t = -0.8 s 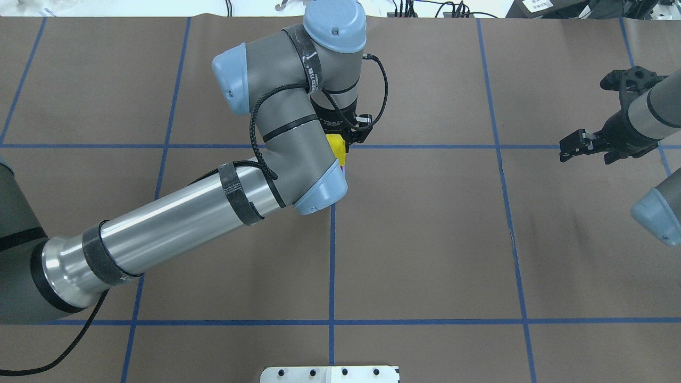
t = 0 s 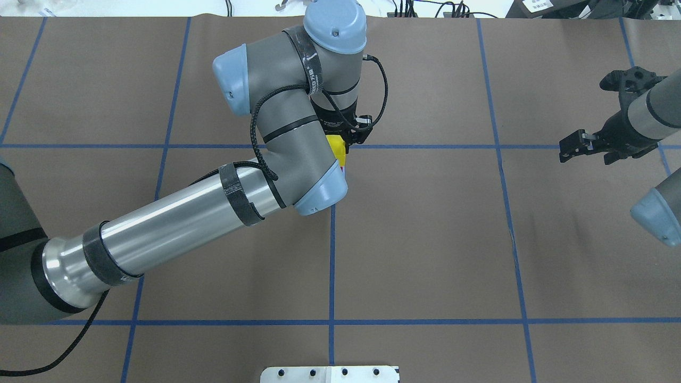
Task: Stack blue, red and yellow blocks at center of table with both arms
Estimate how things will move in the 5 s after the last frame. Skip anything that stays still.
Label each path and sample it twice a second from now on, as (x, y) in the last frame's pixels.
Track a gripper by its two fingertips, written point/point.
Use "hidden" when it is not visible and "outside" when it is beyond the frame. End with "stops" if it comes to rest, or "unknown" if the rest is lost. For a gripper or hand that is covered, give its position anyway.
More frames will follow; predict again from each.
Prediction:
robot's left gripper: (321, 151)/(345, 151) (321, 152)/(346, 152) (321, 152)/(345, 152) (321, 152)/(345, 152) (321, 152)/(345, 152) (311, 149)/(354, 150) (290, 138)/(335, 139) (141, 132)/(186, 143) outside/(25, 131) outside outside
robot's right gripper: (563, 159)/(605, 160) (563, 159)/(604, 160) (563, 159)/(605, 160) (563, 159)/(605, 160) (563, 159)/(605, 160) (563, 159)/(605, 160) (563, 158)/(605, 160) (580, 145)/(622, 149) (648, 136)/outside (673, 135)/outside (680, 130)/outside

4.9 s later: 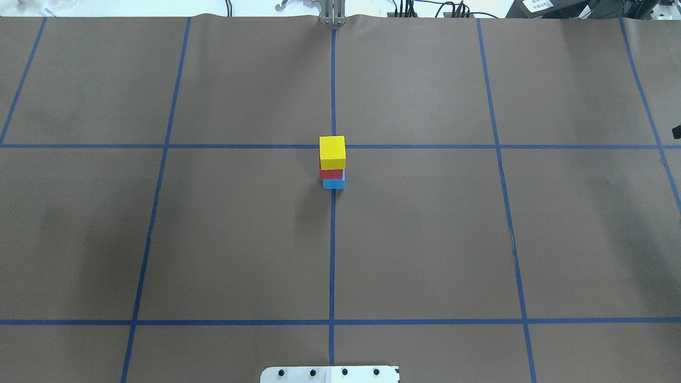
robot's right gripper: (678, 132)/outside outside outside outside outside outside outside outside outside stops

